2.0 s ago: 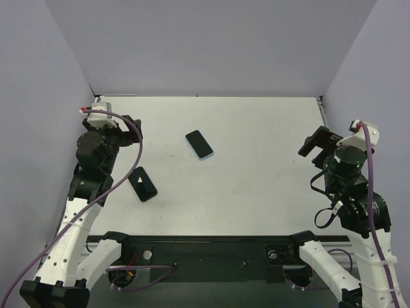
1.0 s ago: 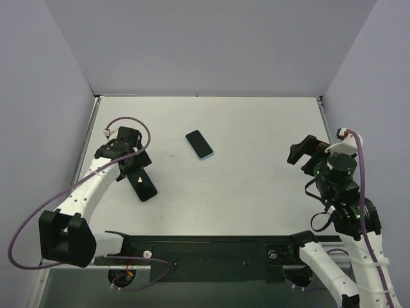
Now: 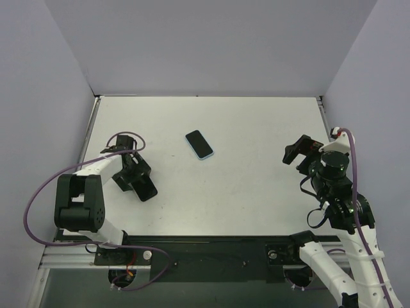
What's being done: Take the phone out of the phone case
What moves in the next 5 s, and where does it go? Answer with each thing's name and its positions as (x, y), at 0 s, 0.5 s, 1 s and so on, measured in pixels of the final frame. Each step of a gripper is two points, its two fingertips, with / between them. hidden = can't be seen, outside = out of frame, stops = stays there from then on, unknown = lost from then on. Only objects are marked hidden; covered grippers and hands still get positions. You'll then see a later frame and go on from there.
black phone in a dark case: (143, 184) (143, 184) (143, 184) (143, 184) (156, 170) (179, 164) (200, 161) (204, 160) (212, 154) (225, 153) (219, 152)
robot's left gripper: (131, 189)/(147, 176) (132, 188)/(148, 176) (131, 187)/(149, 177) (132, 185)/(148, 176) (145, 168)/(162, 160) (193, 154)/(208, 149) (194, 159)/(209, 153) (197, 160)/(211, 155) (205, 152)/(220, 149) (207, 136)/(217, 139) (209, 137)/(214, 139)
robot's right gripper: (287, 147)/(313, 157) (284, 147)/(310, 157) (284, 147)/(310, 157) (284, 148)/(310, 158) (265, 158)/(290, 164) (230, 179)/(251, 177) (205, 173)/(223, 171) (204, 165)/(213, 165) (209, 161)/(212, 160) (223, 159)/(225, 159) (216, 158)/(217, 157)

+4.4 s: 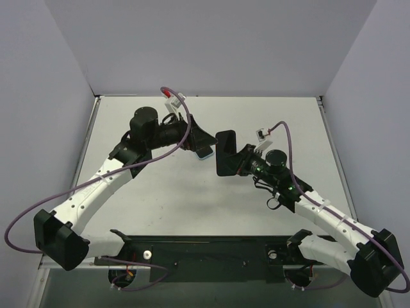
black phone in a dark case: (226, 153) (220, 152) (213, 151) (212, 148) (227, 138) (230, 139) (225, 140) (223, 151) (223, 158) (224, 158) (225, 155)
robot's left gripper: (207, 137)/(217, 140) (208, 137)/(214, 140) (216, 139)/(217, 140) (216, 140)/(217, 143) (217, 156)/(219, 158) (228, 163)/(229, 163) (224, 166)/(225, 166) (220, 174)/(221, 174) (218, 183)/(219, 183) (219, 183)/(219, 183) (219, 178)/(221, 179)
robot's right gripper: (222, 160)/(224, 160) (218, 158)/(219, 158) (208, 157)/(208, 156) (207, 157)/(208, 157) (220, 143)/(221, 143) (224, 145)/(224, 145) (224, 150)/(226, 150) (224, 133)/(227, 134) (224, 128)/(223, 129) (224, 136)/(223, 137) (224, 135)/(224, 135)

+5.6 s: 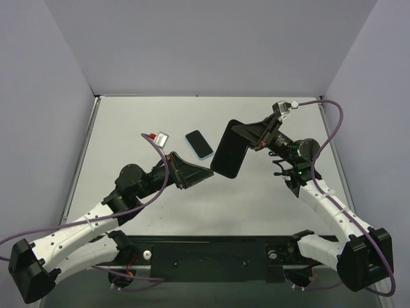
black phone in a dark case: (231, 149) (231, 154) (232, 153) (233, 151) (235, 145) (233, 146) (243, 144) (240, 146) (239, 146) (241, 143) (236, 142)
robot's left gripper: (211, 170)/(213, 171) (212, 166)/(213, 167) (215, 167)/(215, 168) (216, 167)/(216, 167) (219, 160)/(219, 160) (215, 160)/(215, 160) (212, 162)/(211, 170) (226, 165)/(223, 171) (227, 166)/(226, 171) (226, 165)/(226, 165) (222, 159)/(222, 159)
robot's right gripper: (232, 128)/(231, 129) (232, 132)/(232, 133) (233, 131)/(232, 132) (234, 129)/(233, 130) (235, 120)/(233, 121) (226, 120)/(224, 123) (240, 116)/(237, 118) (235, 119)/(233, 120) (234, 120)/(232, 121) (238, 116)/(236, 118) (237, 112)/(234, 115)

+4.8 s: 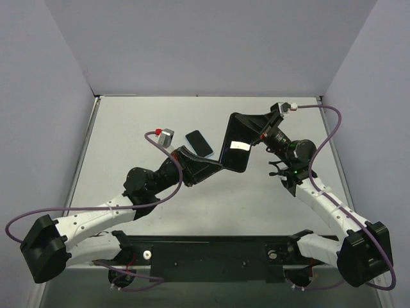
black phone in a dark case: (237, 142) (234, 140) (231, 140) (234, 137) (244, 134) (233, 150) (242, 154) (237, 156) (224, 158) (222, 178) (225, 177)
robot's left gripper: (223, 163)/(223, 163) (219, 156)/(219, 156) (215, 160)/(215, 160) (226, 165)/(226, 165) (221, 171)/(221, 176) (223, 167)/(226, 173) (211, 165)/(214, 171) (227, 163)/(229, 168) (222, 172)/(223, 173) (215, 188)/(215, 189) (215, 190)/(214, 192)
robot's right gripper: (235, 115)/(233, 118) (236, 110)/(233, 113) (230, 113)/(227, 116) (231, 108)/(228, 111) (242, 104)/(239, 106) (229, 123)/(228, 124) (240, 126)/(240, 127) (232, 128)/(232, 129) (228, 138)/(232, 138) (226, 168)/(229, 164) (225, 173)/(226, 171)

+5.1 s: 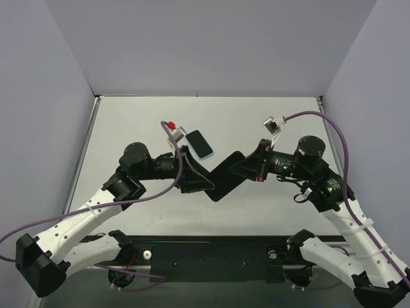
black phone in a dark case: (226, 176) (229, 150) (228, 144) (227, 142) (224, 146) (222, 144) (224, 142) (222, 142) (219, 144) (219, 129) (217, 133)
robot's left gripper: (213, 176)/(215, 185) (205, 169)/(207, 168) (211, 162)/(212, 162) (210, 159)/(210, 160) (208, 158)/(207, 158) (209, 157)/(208, 160) (210, 159)/(210, 160) (211, 161)/(210, 165) (214, 166)/(213, 171) (207, 147)/(209, 148) (199, 150)/(200, 149)
robot's right gripper: (229, 169)/(230, 167) (235, 144)/(236, 144) (234, 138)/(235, 139) (234, 137)/(234, 137) (232, 139)/(232, 140) (230, 137)/(230, 138) (230, 134)/(230, 136) (228, 132)/(227, 133) (221, 132)/(220, 134) (226, 118)/(224, 121) (219, 122)/(218, 125)

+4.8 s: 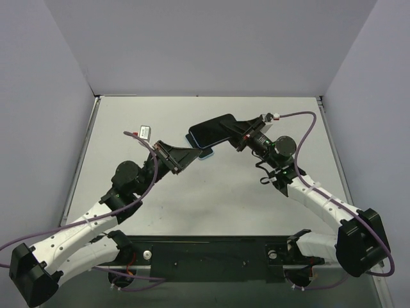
black phone in a dark case: (213, 132) (220, 136) (226, 150) (230, 159) (231, 159) (228, 162) (230, 159) (232, 142) (230, 138) (230, 136) (228, 133)
robot's left gripper: (200, 150)/(201, 149) (202, 154)/(204, 152) (194, 161)/(201, 166) (205, 163)/(210, 166) (211, 166)/(211, 166) (206, 181)/(206, 181) (216, 165)/(216, 167) (199, 155)/(199, 166) (211, 152)/(209, 158) (215, 152)/(215, 153) (219, 149)/(218, 151)
robot's right gripper: (220, 122)/(219, 124) (227, 129)/(226, 131) (233, 144)/(234, 144) (233, 151)/(234, 151) (234, 148)/(235, 148) (228, 151)/(226, 150) (222, 148)/(220, 149) (231, 126)/(231, 127) (231, 122)/(231, 124) (230, 121)/(230, 122) (230, 113)/(229, 116)

